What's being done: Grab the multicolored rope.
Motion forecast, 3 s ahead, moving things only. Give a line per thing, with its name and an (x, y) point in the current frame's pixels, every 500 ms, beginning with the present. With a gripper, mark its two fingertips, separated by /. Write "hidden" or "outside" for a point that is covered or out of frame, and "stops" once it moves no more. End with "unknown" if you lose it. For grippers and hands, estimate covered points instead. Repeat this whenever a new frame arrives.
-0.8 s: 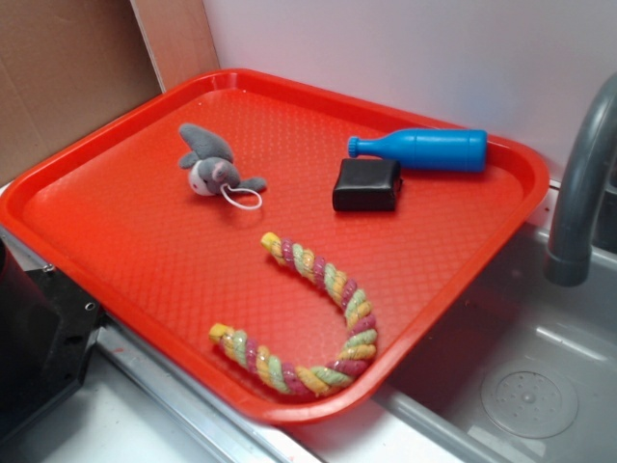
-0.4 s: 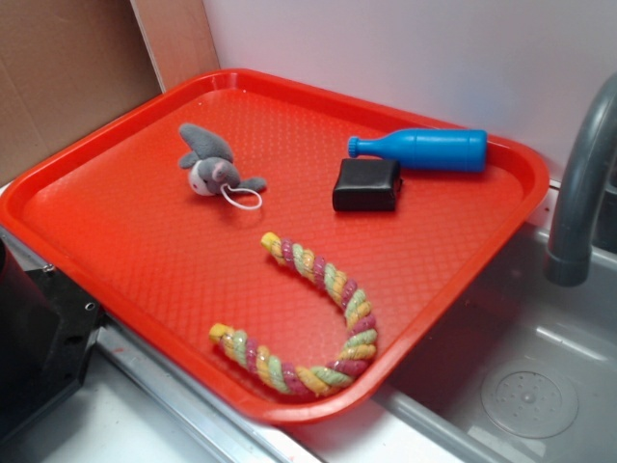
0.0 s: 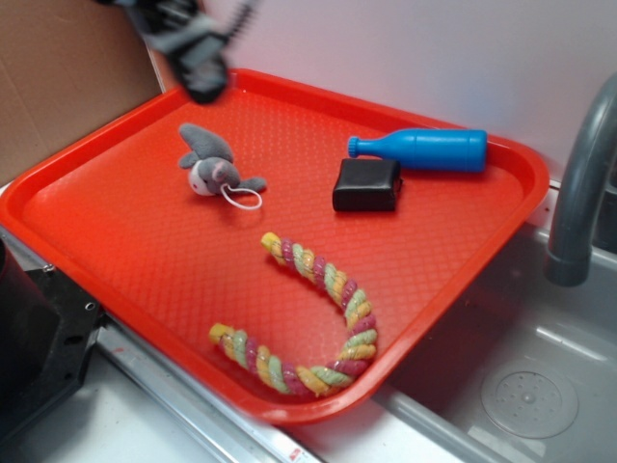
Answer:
multicolored rope: (308, 328) (308, 328) (308, 328) (308, 328) (308, 329) (293, 330) (231, 214)
black robot gripper: (202, 100)/(218, 83) (237, 189)/(256, 152) (272, 278)/(293, 221) (297, 311)/(320, 251) (303, 301)/(320, 260) (275, 292)/(288, 264) (167, 170)/(186, 144)

